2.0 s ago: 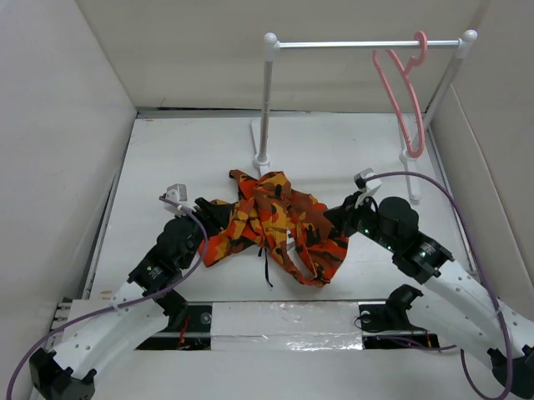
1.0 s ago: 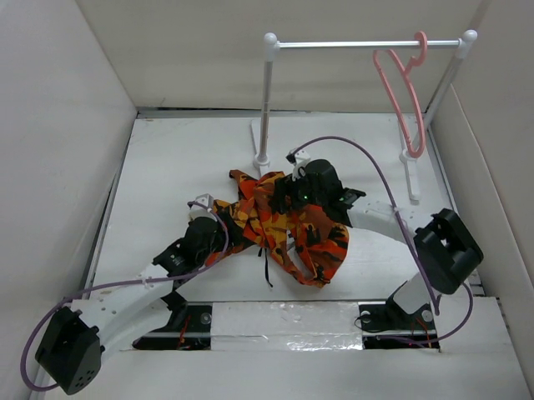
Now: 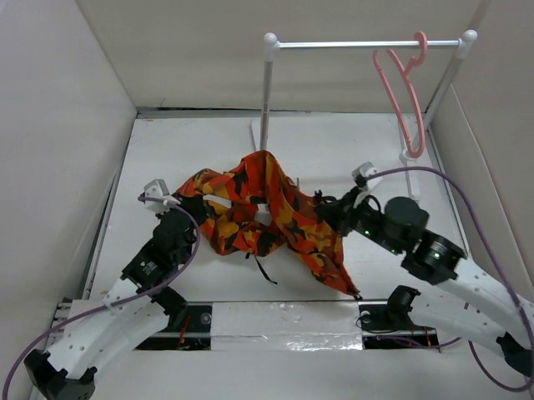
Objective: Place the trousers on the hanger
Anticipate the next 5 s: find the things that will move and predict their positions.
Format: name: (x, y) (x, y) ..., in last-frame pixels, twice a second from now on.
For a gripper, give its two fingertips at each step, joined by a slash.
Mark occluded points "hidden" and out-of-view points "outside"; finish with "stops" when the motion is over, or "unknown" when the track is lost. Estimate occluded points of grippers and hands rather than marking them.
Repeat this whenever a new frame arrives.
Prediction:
orange camouflage trousers: (271, 217) (287, 218) (308, 222) (303, 218) (302, 217) (302, 215) (297, 217) (292, 221) (288, 222) stops
robot's left gripper: (197, 197)/(200, 196) (194, 175)/(198, 172) (228, 167)/(249, 161) (187, 225)/(203, 212) (189, 225)/(204, 211) (204, 206)/(206, 205) (189, 160)/(191, 158) (173, 148)/(188, 134) (217, 177)/(220, 176) (217, 214)/(231, 210) (216, 206)/(220, 205)
robot's right gripper: (315, 205)/(315, 205) (370, 206)/(370, 206) (405, 190)/(405, 190) (364, 178)/(365, 178) (240, 250)/(255, 235) (241, 250)/(241, 250) (274, 278)/(274, 278) (278, 296)/(284, 284) (295, 248)/(295, 248) (300, 248)/(300, 248) (300, 254)/(300, 254)

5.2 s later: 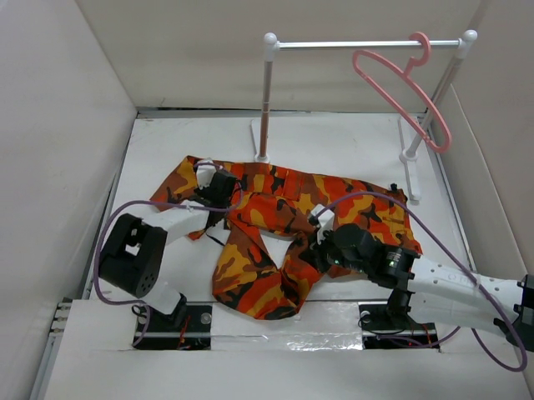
robot's left gripper: (212, 201)/(215, 200) (145, 139)/(149, 136) (108, 157)/(124, 145) (154, 163)/(175, 154) (155, 183)/(166, 180) (98, 198)/(108, 188) (118, 176)/(130, 164) (256, 197)/(260, 197) (247, 221)/(263, 220) (236, 215)/(252, 214) (235, 219)/(252, 217)
robot's right gripper: (298, 255)/(298, 255) (298, 255)/(298, 255) (302, 252)/(302, 252) (308, 240)/(309, 240) (306, 247)/(311, 243) (302, 252)/(306, 249) (314, 238)/(314, 238) (367, 208)/(367, 208) (400, 204)/(416, 218) (392, 204)/(398, 209) (408, 191)/(408, 191)

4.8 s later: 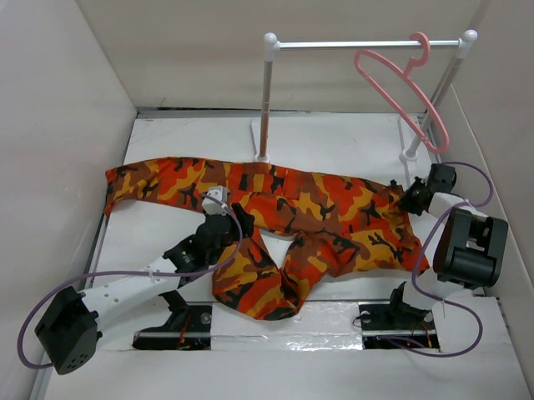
orange camouflage trousers: (281, 219) (289, 218) (291, 218) (292, 218) (292, 218) (292, 219) (285, 215) (278, 220) (273, 223) stops
robot's left gripper: (236, 217)/(252, 216) (233, 224)/(250, 222) (230, 237)/(246, 235) (235, 228)/(248, 224) (245, 224)/(248, 223) (227, 212)/(230, 211) (124, 211)/(125, 209) (87, 234)/(89, 230) (156, 200)/(169, 191) (195, 216)/(210, 209) (210, 221)/(224, 215)
robot's right gripper: (397, 203)/(397, 203) (423, 172)/(423, 172) (405, 166)/(417, 176) (299, 221)/(299, 221) (283, 233)/(285, 232) (306, 215)/(317, 212) (314, 214)/(323, 211) (331, 214)/(331, 214) (300, 238)/(301, 237) (239, 272)/(245, 254) (248, 272)/(248, 272)

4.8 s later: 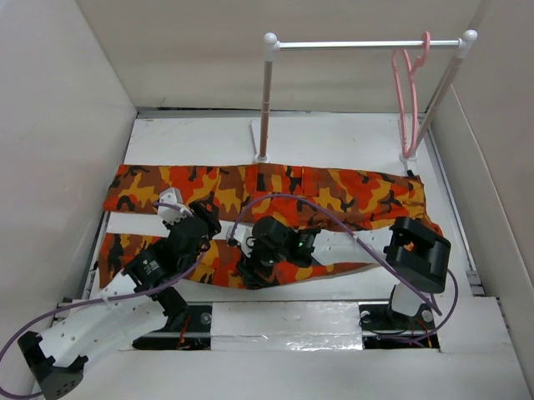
orange camouflage trousers: (272, 223) (274, 218) (279, 205) (280, 204) (280, 203) (280, 202) (280, 202) (280, 202) (280, 202) (280, 202) (284, 206)
robot's left gripper: (201, 221)/(215, 214) (220, 228)/(234, 224) (215, 228)/(230, 222) (208, 235)/(224, 226) (264, 229)/(280, 225) (280, 227)/(291, 225) (285, 219)/(287, 219) (275, 225)/(287, 224) (273, 226)/(286, 225) (277, 224)/(282, 223) (273, 226)/(276, 226)
robot's right gripper: (243, 285)/(247, 270) (257, 235)/(257, 235) (270, 174)/(270, 174) (278, 172)/(281, 171) (289, 155)/(301, 152) (329, 178)/(330, 177) (349, 226)/(360, 227) (319, 241)/(321, 240) (320, 234)/(334, 231) (321, 228)/(325, 227) (316, 252)/(316, 252)

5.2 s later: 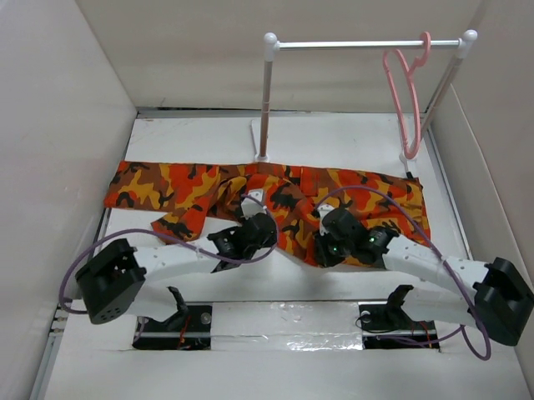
robot's left gripper: (272, 230)/(275, 230) (275, 250)/(284, 251) (288, 251)/(307, 255) (295, 252)/(308, 256) (300, 255)/(302, 256) (302, 262)/(305, 263) (285, 240)/(297, 241) (213, 248)/(220, 240) (191, 256)/(199, 242) (178, 250)/(185, 235) (193, 248)/(200, 239)
robot's right gripper: (315, 262)/(316, 261) (332, 229)/(335, 228) (410, 193)/(422, 203) (415, 191)/(427, 203) (418, 194)/(418, 194) (413, 166)/(414, 166) (383, 179)/(385, 180) (317, 220)/(317, 220) (309, 231)/(309, 231) stops

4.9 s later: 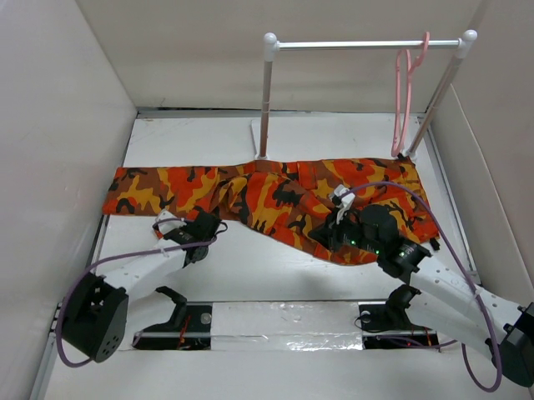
orange camouflage trousers: (290, 203) (290, 203) (290, 203) (289, 203) (287, 204) (284, 208) (276, 216) stops
robot's left gripper: (192, 250)/(200, 239) (190, 227)/(192, 225) (129, 182)/(131, 179) (131, 163)/(133, 160) (123, 162)/(126, 159) (111, 177)/(114, 175) (122, 209)/(128, 204) (124, 205)/(137, 195) (134, 232)/(144, 222) (143, 227)/(145, 224) (141, 218)/(142, 216)
robot's right gripper: (306, 234)/(306, 234) (306, 234)/(306, 234) (303, 238)/(303, 238) (274, 250)/(281, 241) (237, 242)/(244, 234) (248, 248)/(248, 248) (253, 272)/(254, 271) (249, 270)/(254, 261) (278, 242)/(280, 239) (276, 243)/(278, 239) (282, 236)/(285, 232)

